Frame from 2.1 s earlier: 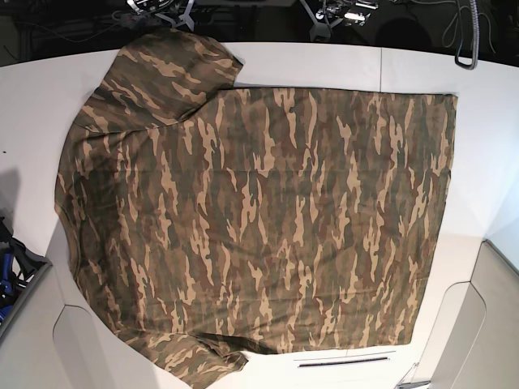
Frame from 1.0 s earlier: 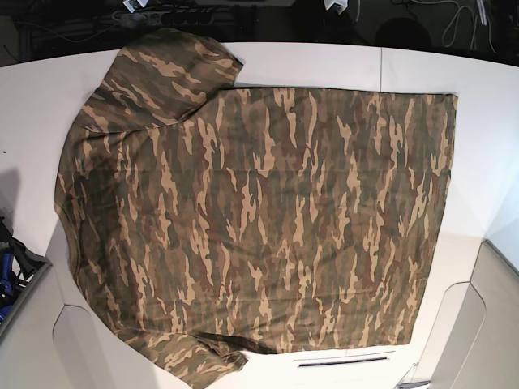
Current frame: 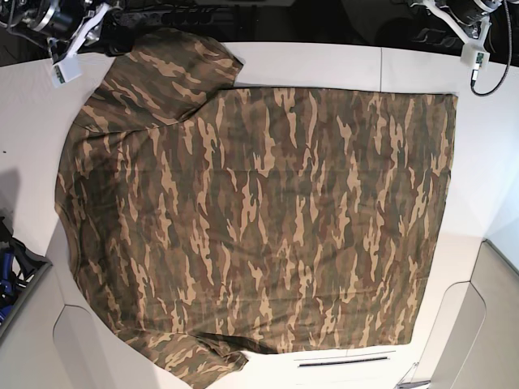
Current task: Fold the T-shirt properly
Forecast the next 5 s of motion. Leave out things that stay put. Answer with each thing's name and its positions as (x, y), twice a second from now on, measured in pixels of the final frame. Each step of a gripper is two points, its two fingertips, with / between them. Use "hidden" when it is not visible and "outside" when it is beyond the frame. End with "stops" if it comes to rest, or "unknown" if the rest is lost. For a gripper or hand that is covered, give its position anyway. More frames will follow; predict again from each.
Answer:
camouflage T-shirt: (247, 211) (247, 211) (247, 211) (247, 211) (247, 211) (247, 211) (245, 211) (242, 231) (243, 257) (247, 266) (247, 269)
robot's left gripper: (424, 43)/(407, 39) (444, 74)/(421, 65) (467, 111)/(440, 105) (468, 116)/(444, 113) (437, 110)/(414, 102) (424, 95)/(419, 93) (434, 108)/(432, 107) (435, 159)/(433, 158) (443, 204)/(441, 204) (443, 224)/(441, 224) (429, 238)/(427, 238)
robot's right gripper: (128, 39)/(126, 39) (104, 77)/(87, 79) (108, 77)/(89, 77) (137, 77)/(118, 76) (151, 73)/(132, 74) (148, 68)/(140, 68) (135, 76)/(134, 76) (99, 131)/(98, 131) (91, 204)/(91, 204) (116, 241)/(116, 241) (120, 276)/(119, 276)

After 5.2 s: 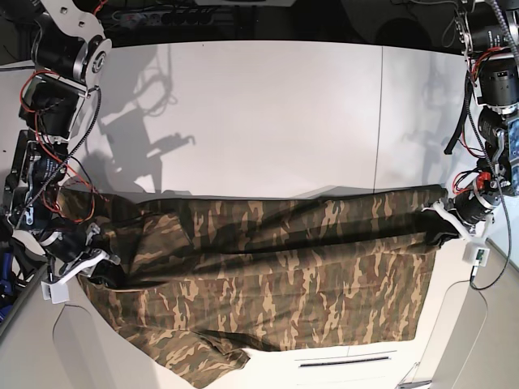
camouflage T-shirt: (247, 271) (247, 270) (247, 270) (247, 270) (247, 270) (247, 270) (247, 270) (249, 268) (247, 256) (247, 229) (248, 202)
robot's left gripper: (428, 245)/(426, 245) (445, 237)/(430, 237) (464, 215)/(451, 219) (464, 197)/(447, 202) (449, 195)/(432, 202) (434, 202)/(417, 208) (419, 211)/(414, 213) (427, 211)/(425, 212) (430, 219)/(428, 219) (435, 185)/(433, 184) (442, 150)/(439, 149)
robot's right gripper: (117, 284)/(116, 284) (120, 270)/(100, 264) (66, 246)/(50, 234) (57, 191)/(43, 178) (69, 199)/(56, 186) (88, 222)/(73, 208) (82, 214)/(80, 213) (89, 216)/(88, 215) (82, 209)/(81, 208) (72, 162)/(71, 161) (72, 125)/(70, 125)

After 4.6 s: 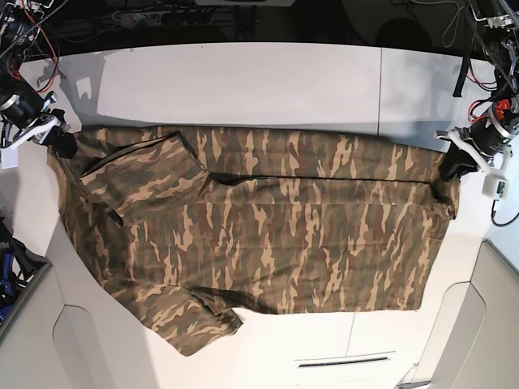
camouflage T-shirt: (247, 223) (248, 197) (250, 179) (251, 170) (252, 168) stops
robot's left gripper: (441, 179)/(439, 178) (441, 146)/(439, 145) (435, 113)/(433, 112) (447, 105)/(445, 105) (447, 105)/(444, 104) (489, 115)/(475, 114) (513, 167)/(493, 165) (484, 212)/(464, 210) (464, 243)/(442, 246) (440, 243)/(418, 247) (425, 248)/(410, 251)
robot's right gripper: (70, 156)/(68, 156) (73, 117)/(72, 117) (77, 96)/(76, 96) (77, 89)/(75, 89) (73, 86)/(72, 86) (25, 117)/(13, 112) outside (45, 239)/(31, 235) (76, 236)/(63, 229) (107, 238)/(95, 231) (111, 236)/(105, 232)

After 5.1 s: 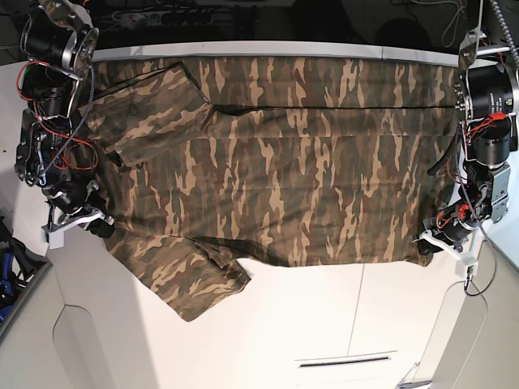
camouflage T-shirt: (254, 165) (255, 164) (257, 160) (255, 154) (250, 138) (244, 126) (242, 120) (239, 114) stops
robot's left gripper: (423, 248)/(412, 250) (414, 248)/(413, 248) (436, 251)/(435, 251) (448, 245)/(447, 245) (446, 218)/(445, 218) (447, 188)/(445, 188) (441, 155)/(440, 154) (432, 161)/(423, 157) (466, 187)/(455, 185) (459, 185)/(448, 183) (449, 181)/(438, 179)
robot's right gripper: (110, 234)/(107, 233) (113, 231)/(111, 231) (112, 242)/(110, 241) (110, 235)/(109, 234) (102, 198)/(101, 197) (85, 164)/(84, 164) (79, 136)/(77, 136) (74, 178)/(55, 176) (105, 219)/(82, 217) (158, 208)/(136, 210) (173, 201)/(172, 201)

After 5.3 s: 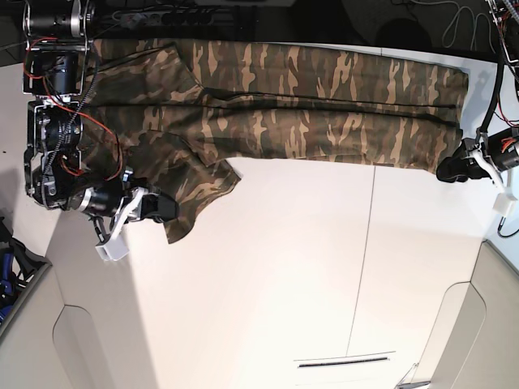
camouflage T-shirt: (239, 113) (246, 107) (251, 102) (251, 100) (252, 104) (252, 112) (253, 120) (253, 124) stops
robot's left gripper: (449, 179)/(438, 177) (451, 176)/(439, 174) (451, 177)/(439, 174) (450, 178)/(439, 176) (455, 186)/(445, 185) (477, 169)/(464, 169) (486, 153)/(470, 154) (469, 142)/(449, 139) (462, 127)/(443, 124) (450, 111)/(433, 109) (421, 110)/(419, 109)
robot's right gripper: (173, 213)/(172, 213) (156, 171)/(155, 171) (146, 114)/(145, 115) (144, 89)/(121, 104) (140, 121)/(140, 121) (141, 96)/(141, 97) (140, 107)/(140, 107) (138, 130)/(138, 130) stops

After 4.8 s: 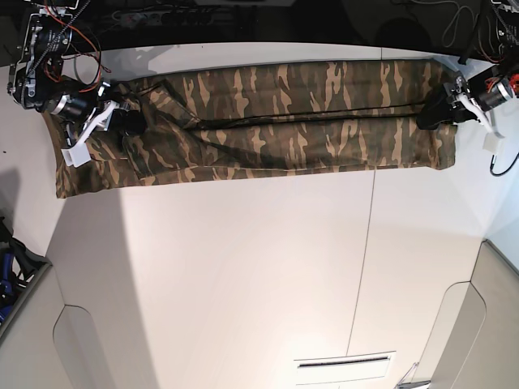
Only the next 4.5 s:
camouflage T-shirt: (251, 125) (250, 128) (257, 135) (274, 140) (265, 140) (256, 140) (252, 139) stops
robot's left gripper: (428, 112)/(413, 109) (422, 128)/(420, 127) (429, 152)/(427, 151) (472, 175)/(470, 175) (439, 201)/(437, 198) (392, 187)/(382, 178) (297, 163)/(277, 140) (295, 162)/(276, 139) (295, 162)/(275, 139) (295, 147)/(276, 125)
robot's right gripper: (139, 131)/(138, 131) (139, 130)/(139, 130) (147, 144)/(141, 145) (146, 153)/(140, 154) (143, 154)/(137, 155) (135, 156)/(129, 157) (101, 161)/(95, 162) (107, 149)/(85, 149) (122, 136)/(107, 131) (124, 135)/(109, 131)

